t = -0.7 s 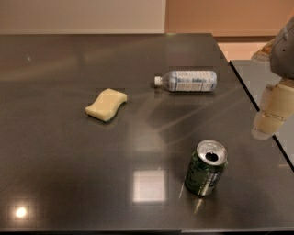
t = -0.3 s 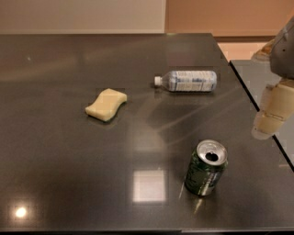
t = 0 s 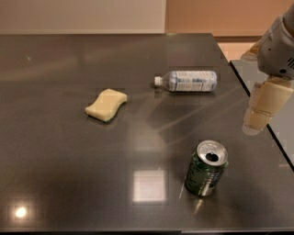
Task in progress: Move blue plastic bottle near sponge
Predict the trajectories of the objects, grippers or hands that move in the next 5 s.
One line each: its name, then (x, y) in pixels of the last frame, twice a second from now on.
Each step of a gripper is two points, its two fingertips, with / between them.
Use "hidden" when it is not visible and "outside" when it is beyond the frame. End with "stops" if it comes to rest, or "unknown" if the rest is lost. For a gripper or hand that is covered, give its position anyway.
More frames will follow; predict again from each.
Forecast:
clear plastic bottle with blue and white label: (187, 81) (187, 81) (187, 81) (187, 81) (187, 81) (187, 81) (187, 81) (187, 84) (185, 86) (180, 85) (171, 89)
robot gripper: (250, 131)/(243, 58) (233, 118)/(224, 56) (219, 109)/(211, 55) (208, 101)/(201, 55) (201, 99)/(194, 59) (196, 101)/(190, 63) (196, 102)/(190, 65) (193, 99)/(189, 74) (191, 96)/(188, 79) (188, 95)/(184, 80) (179, 99)/(175, 83)

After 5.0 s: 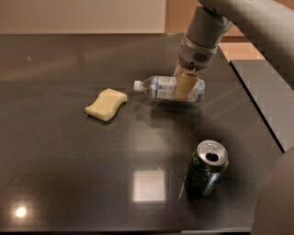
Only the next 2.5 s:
clear plastic bottle with blue and white label: (171, 89) (161, 94) (152, 97) (146, 98) (143, 98) (144, 101)
robot gripper: (179, 99)/(175, 83) (169, 105)/(165, 88) (160, 108)/(156, 90) (154, 109)/(150, 91) (151, 110)/(148, 91) (151, 114)/(148, 86)

